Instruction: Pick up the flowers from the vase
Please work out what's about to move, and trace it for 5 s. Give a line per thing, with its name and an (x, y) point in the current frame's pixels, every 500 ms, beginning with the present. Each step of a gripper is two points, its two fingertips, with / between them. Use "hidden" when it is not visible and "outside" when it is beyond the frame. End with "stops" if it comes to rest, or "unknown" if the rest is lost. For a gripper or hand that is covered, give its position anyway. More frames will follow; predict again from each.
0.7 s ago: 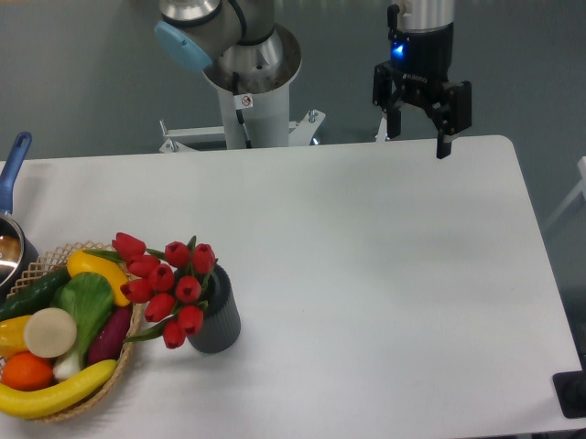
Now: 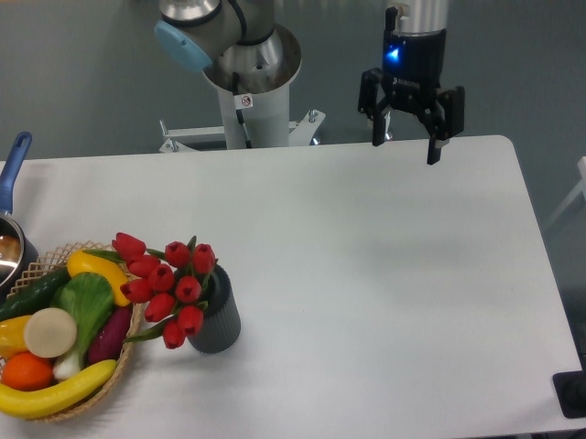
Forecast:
red tulip bouquet: (168, 288) (168, 288) (168, 288) (168, 288) (168, 288) (168, 288) (168, 288) (167, 288) (166, 287) (164, 284) (163, 273)
gripper: (432, 160)/(382, 142) (414, 169)/(353, 155) (376, 201)/(317, 183) (299, 234)/(249, 206) (224, 270)/(184, 231) (227, 286)/(188, 246) (214, 301)/(176, 258) (204, 306)/(168, 261) (189, 299)/(170, 276) (192, 297)/(175, 277) (187, 287)/(168, 266)

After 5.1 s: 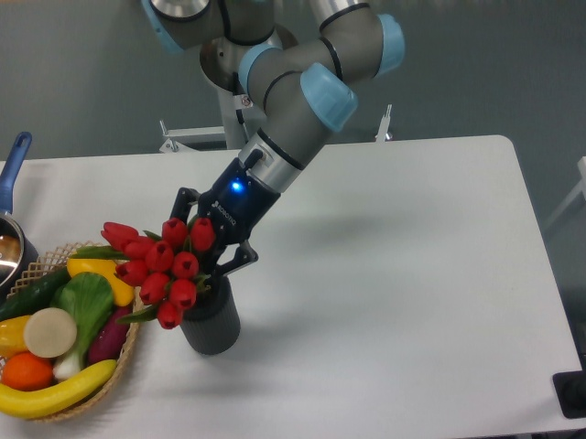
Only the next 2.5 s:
red tulip bouquet: (163, 272) (160, 252) (158, 231) (164, 205) (250, 201) (299, 198)
gripper: (186, 285)/(167, 264) (181, 270)/(160, 247) (180, 254)/(156, 231) (190, 238)/(162, 215) (225, 229)/(193, 207) (351, 230)/(315, 214)

